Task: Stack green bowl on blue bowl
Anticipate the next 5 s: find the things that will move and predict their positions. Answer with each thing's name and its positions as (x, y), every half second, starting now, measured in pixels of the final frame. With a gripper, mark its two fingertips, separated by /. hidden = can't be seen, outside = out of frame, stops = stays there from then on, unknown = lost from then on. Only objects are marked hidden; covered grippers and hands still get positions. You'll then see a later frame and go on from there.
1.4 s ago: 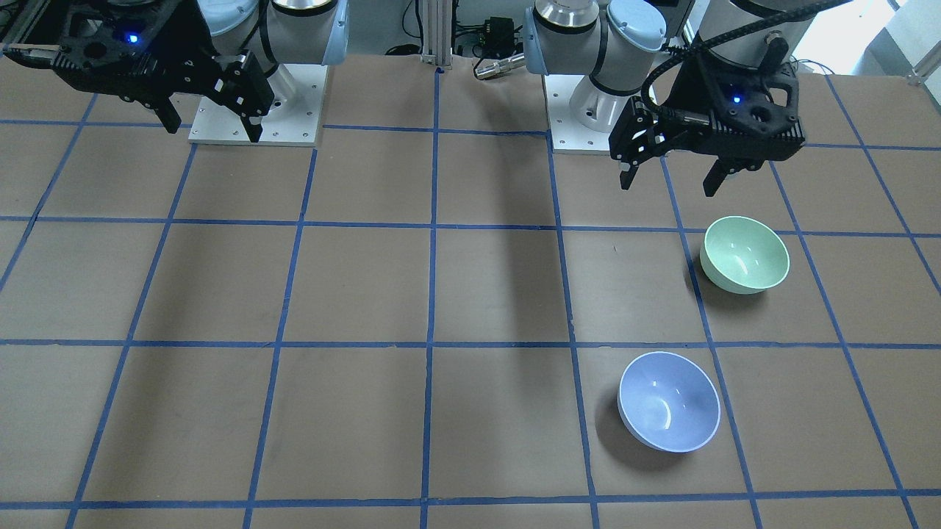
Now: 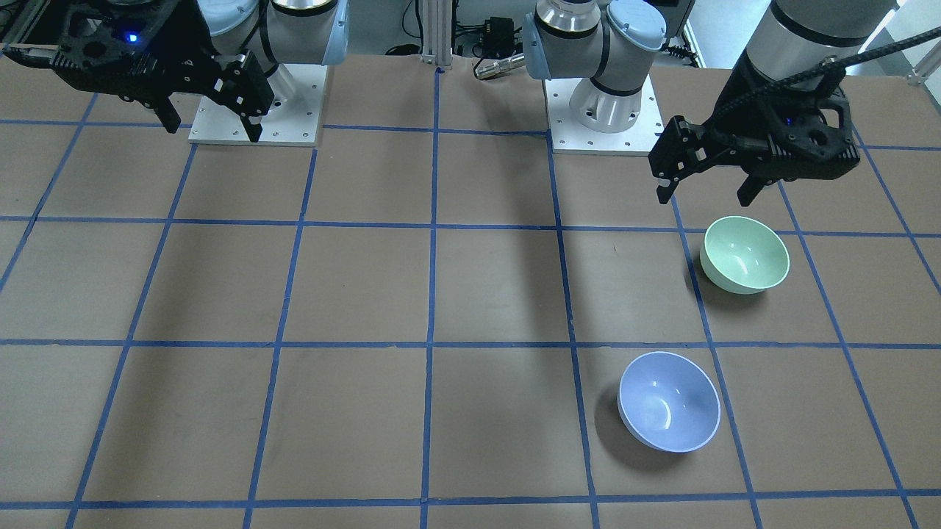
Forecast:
robot's left gripper: (736, 202)/(663, 200) (787, 215)/(721, 212) (818, 220)/(759, 214) (818, 236)/(766, 229) (814, 250)/(766, 243) (808, 261)/(763, 254) (791, 264)/(749, 257) (786, 261)/(748, 257) (779, 264)/(746, 261) (762, 271)/(747, 269) (754, 271)/(751, 270)

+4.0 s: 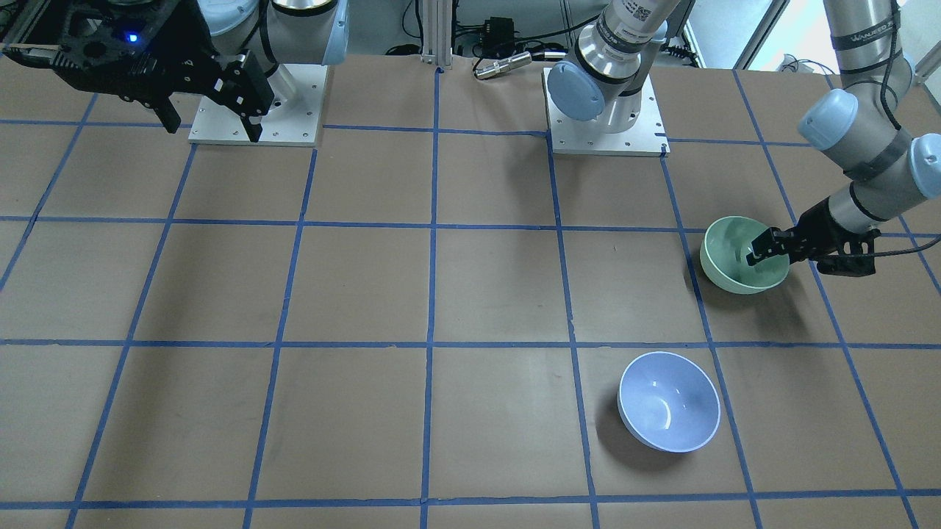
green bowl: (744, 256) (741, 256) (739, 257) (739, 257) (739, 257) (747, 258) (755, 260) (749, 292) (741, 327) (724, 360) (708, 386)
robot's left gripper: (778, 264)/(746, 261) (762, 271)/(747, 269) (754, 271)/(751, 270) (755, 271)/(751, 270) (757, 270)/(753, 269) (759, 269)/(755, 269) (772, 275)/(769, 274) (785, 297)/(781, 296) (765, 337)/(761, 337) (741, 379)/(737, 379) (731, 395)/(727, 394)

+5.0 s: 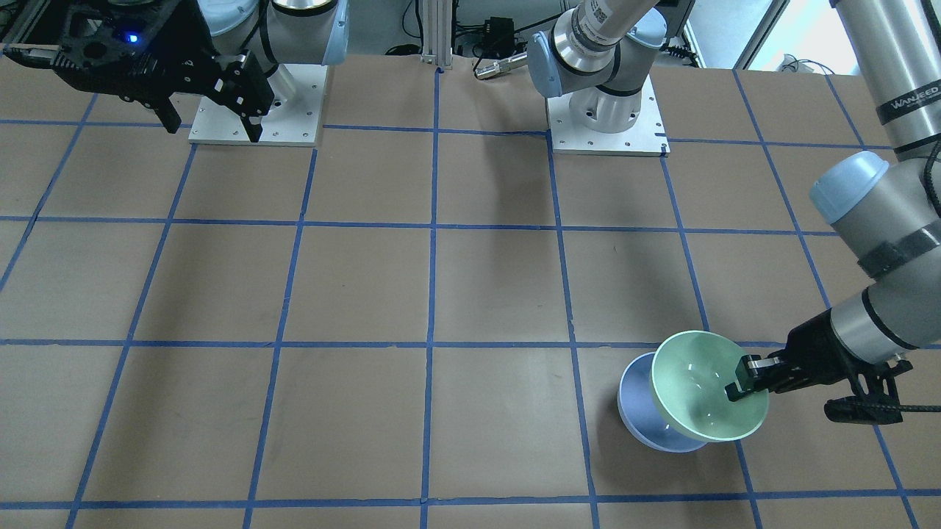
green bowl: (709, 386) (698, 385) (687, 383) (681, 385) (679, 390) (676, 395) stops
robot's left gripper: (732, 394)/(728, 394) (722, 392)/(718, 392) (709, 392)/(705, 391) (711, 390)/(707, 389) (713, 389)/(709, 388) (715, 390)/(704, 389) (735, 380)/(690, 375) (720, 316)/(659, 306) (681, 255)/(612, 246) (675, 214)/(602, 205) (694, 214)/(619, 208)

